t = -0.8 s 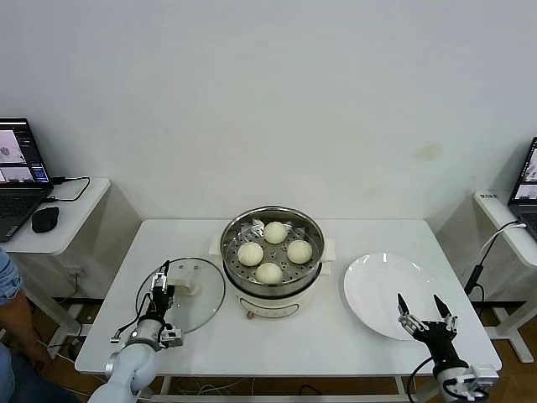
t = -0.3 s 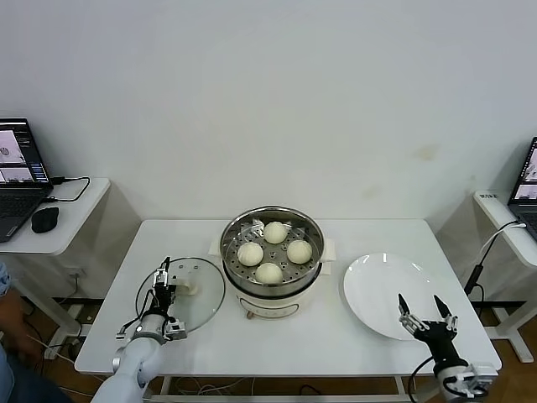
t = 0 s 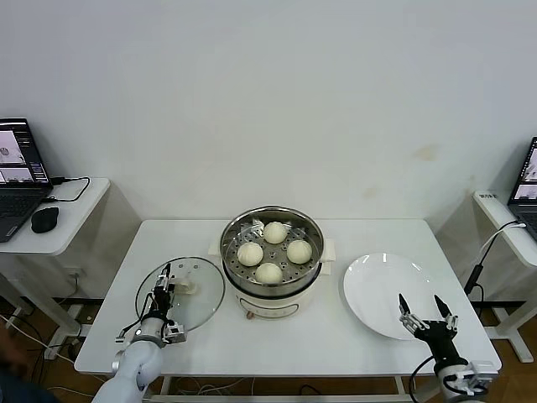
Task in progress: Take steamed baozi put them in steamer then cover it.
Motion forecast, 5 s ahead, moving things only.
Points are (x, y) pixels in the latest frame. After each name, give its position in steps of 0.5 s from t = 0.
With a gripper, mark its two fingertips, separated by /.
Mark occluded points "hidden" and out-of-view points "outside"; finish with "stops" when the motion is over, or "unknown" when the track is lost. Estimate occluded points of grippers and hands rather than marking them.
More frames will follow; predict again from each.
glass lid with white handle: (180, 295) (178, 294) (170, 290) (154, 273) (140, 257) (165, 246) (212, 237) (248, 237) (274, 240) (274, 244) (272, 244)
robot's left gripper: (171, 262)/(176, 278) (171, 271)/(173, 275) (167, 269)/(168, 271) (149, 257)/(150, 259) (130, 233)/(131, 235) (143, 219)/(144, 221) (193, 207)/(194, 209) (248, 203)/(248, 205) (267, 208)/(267, 210) (270, 214)/(270, 217) (268, 215)/(268, 217)
robot's right gripper: (439, 298)/(405, 295) (437, 298)/(404, 295) (432, 293)/(400, 290) (435, 281)/(403, 279) (438, 273)/(406, 271) (439, 275)/(406, 273) (448, 277)/(414, 274) (449, 279)/(415, 276) stops

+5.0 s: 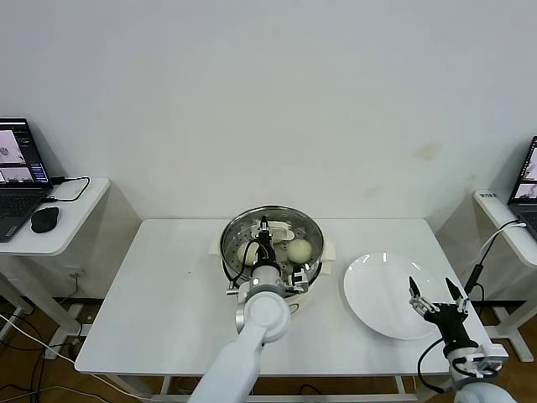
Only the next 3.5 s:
robot's left gripper: (268, 215)/(268, 217) (269, 217)/(269, 219) (268, 213)/(269, 225) (266, 206)/(270, 232) (239, 209)/(249, 235) (169, 232)/(198, 254) (132, 279)/(169, 290) (125, 294)/(163, 300)
robot's right gripper: (450, 281)/(416, 277) (451, 281)/(417, 278) (451, 280)/(417, 277) (452, 281)/(418, 278) (445, 285)/(411, 283) (429, 294)/(396, 292) (424, 311)/(391, 309) (427, 320)/(393, 318)

